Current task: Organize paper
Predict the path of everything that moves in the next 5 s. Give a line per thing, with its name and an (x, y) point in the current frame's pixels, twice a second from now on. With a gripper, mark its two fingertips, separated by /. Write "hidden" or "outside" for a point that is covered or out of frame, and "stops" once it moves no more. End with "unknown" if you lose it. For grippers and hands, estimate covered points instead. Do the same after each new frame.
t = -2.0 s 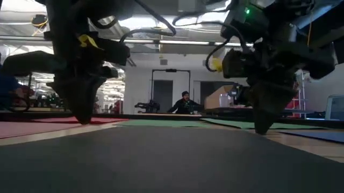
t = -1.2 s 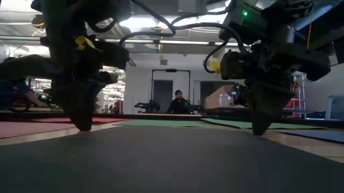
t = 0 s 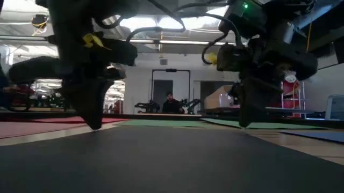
left gripper: (94, 130)/(98, 129) (47, 130)/(50, 128) outside outside outside outside outside outside (47, 130)/(55, 129) (59, 136)/(68, 136) (84, 136)/(92, 135)
right gripper: (242, 127)/(246, 128) (285, 124)/(290, 124) outside outside outside outside outside outside (307, 107)/(313, 108) (263, 131)/(267, 132) (256, 133)/(261, 134)

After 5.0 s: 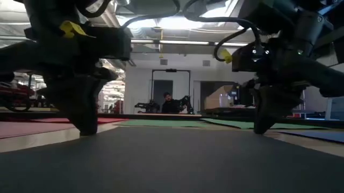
dark gray paper sheet: (173, 160) (179, 155) (177, 157) (175, 160) stops
right gripper: (256, 133)/(261, 134) (246, 131)/(250, 132) (247, 130)/(251, 131) (250, 129)/(254, 130) (250, 129)/(254, 130) (245, 131)/(249, 131) (243, 131)/(247, 131) (236, 130)/(241, 130) (236, 130)/(240, 130) (230, 123)/(233, 123) (226, 125)/(229, 126)

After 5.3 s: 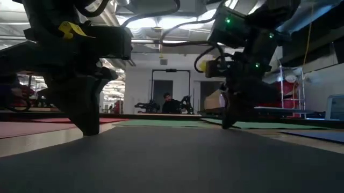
left gripper: (87, 136)/(95, 135) (87, 136)/(95, 135) (87, 136)/(95, 135) (84, 121)/(90, 120) (87, 118)/(94, 116) (88, 118)/(95, 116) (88, 118)/(95, 116) (89, 117)/(95, 116) (91, 117)/(97, 116) (101, 116)/(106, 115) (106, 117)/(111, 116)
right gripper: (224, 129)/(227, 129) (225, 129)/(229, 129) (226, 129)/(230, 129) (226, 129)/(230, 130) (226, 129)/(230, 130) (228, 130)/(232, 130) (230, 130)/(234, 130) (237, 128)/(241, 128) (254, 125)/(257, 125) (253, 129)/(257, 129) (245, 128)/(248, 128)

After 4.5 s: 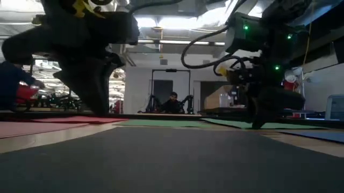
green paper sheet: (248, 124) (247, 123) (246, 123) (246, 123) (244, 123) (230, 119) (207, 112) (186, 108) (168, 106) (157, 111) (150, 113)
left gripper: (101, 116)/(106, 115) (106, 117)/(111, 116) (105, 117)/(111, 116) (106, 117)/(111, 116) (106, 117)/(111, 116) (103, 114)/(108, 113) (99, 109)/(104, 107) (93, 84)/(105, 74) (86, 55)/(107, 33) (80, 60)/(99, 40) (88, 74)/(96, 66)
right gripper: (253, 129)/(257, 129) (245, 128)/(248, 128) (241, 124)/(243, 124) (241, 128)/(245, 129) (239, 128)/(242, 128) (224, 116)/(227, 116) (201, 95)/(204, 96) (181, 82)/(183, 83) (162, 76)/(164, 78) (146, 85)/(148, 87) (135, 91)/(137, 92)

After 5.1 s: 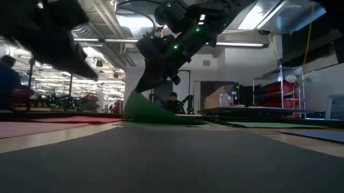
green paper sheet: (149, 113) (147, 112) (151, 116) (158, 122) (159, 123) (161, 123) (162, 123) stops
left gripper: (95, 80)/(97, 78) (105, 95)/(108, 92) (111, 100)/(114, 98) (119, 105)/(122, 102) (120, 114)/(123, 112) (120, 117)/(123, 115) (119, 117)/(122, 115) (119, 117)/(122, 116) (117, 118)/(120, 117) (116, 119)/(118, 118) (114, 120)/(116, 119)
right gripper: (134, 91)/(137, 92) (131, 88)/(134, 90) (155, 97)/(158, 99) (195, 112)/(198, 113) (212, 124)/(215, 124) (215, 126)/(218, 127) (216, 127)/(219, 127) (217, 127)/(220, 128) (216, 125)/(219, 125) (214, 122)/(217, 122) (213, 119)/(216, 119)

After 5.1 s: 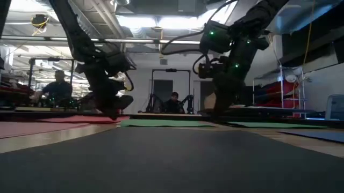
left gripper: (113, 120)/(116, 119) (112, 120)/(114, 119) (108, 117)/(110, 116) (111, 113)/(114, 113) (121, 110)/(123, 109) (131, 118)/(133, 118) (132, 119)/(134, 119) (130, 118)/(132, 118) (126, 119)/(128, 118) (123, 120)/(125, 119) (124, 121)/(127, 120)
right gripper: (212, 118)/(216, 118) (214, 118)/(217, 119) (214, 118)/(218, 119) (214, 118)/(218, 119) (214, 118)/(218, 119) (215, 124)/(218, 125) (213, 126)/(216, 127) stops

